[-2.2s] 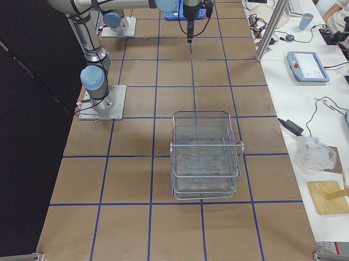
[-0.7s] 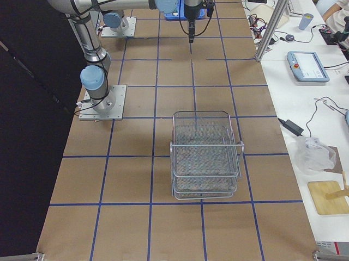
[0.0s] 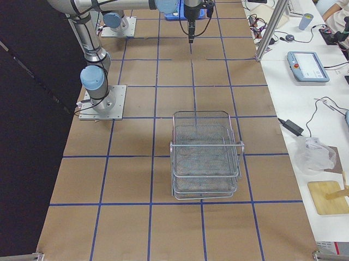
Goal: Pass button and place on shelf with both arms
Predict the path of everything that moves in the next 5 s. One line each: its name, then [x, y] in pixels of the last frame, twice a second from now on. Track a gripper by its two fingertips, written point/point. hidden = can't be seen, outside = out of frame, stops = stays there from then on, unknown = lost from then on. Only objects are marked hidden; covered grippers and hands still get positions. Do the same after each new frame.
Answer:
robot's left gripper: outside outside outside outside outside outside outside [188, 1]/outside [187, 5]/[197, 4] [186, 8]/[196, 8] [186, 9]/[195, 9]

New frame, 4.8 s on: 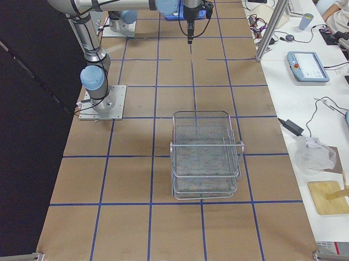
robot's left gripper: [186, 9]/[196, 8] [186, 10]/[195, 9] [188, 10]/[192, 10] [190, 5]/[195, 5] [198, 2]/[203, 2] [199, 10]/[205, 10] [194, 17]/[200, 16] [191, 19]/[197, 19] [188, 17]/[195, 17] stops
robot's right gripper: [190, 32]/[190, 43] [190, 32]/[190, 44] [187, 32]/[187, 43] [191, 25]/[193, 38] [188, 23]/[196, 34] [184, 21]/[197, 28] [181, 24]/[198, 25] [182, 23]/[198, 23] [182, 22]/[198, 23] [183, 19]/[199, 21] [182, 18]/[198, 21]

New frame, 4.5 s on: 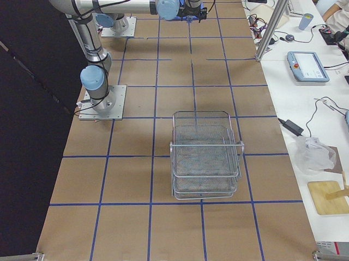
red and blue push button: [189, 17] [189, 16] [188, 15] [188, 14] [188, 14] [190, 21] [192, 29] [194, 42] [196, 74] [198, 106] [200, 123]
robot's left gripper: [186, 17]/[193, 16] [185, 16]/[192, 15] [185, 15]/[192, 14] [185, 15]/[192, 14] [185, 15]/[192, 14] [184, 14]/[193, 13] [182, 12]/[197, 11] [191, 6]/[204, 4] outside outside outside
robot's right gripper: [183, 19]/[199, 21] [182, 18]/[198, 21] [181, 17]/[197, 19] [180, 15]/[196, 18] [184, 17]/[191, 18] [185, 17]/[192, 18] [185, 20]/[192, 21] [191, 46]/[198, 48] [198, 94]/[206, 94] [199, 125]/[207, 125] [192, 121]/[205, 122]

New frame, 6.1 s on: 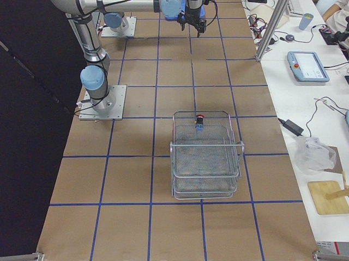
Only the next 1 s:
robot's right gripper: [183, 29]/[197, 36] [183, 29]/[190, 37] [188, 31]/[192, 42]

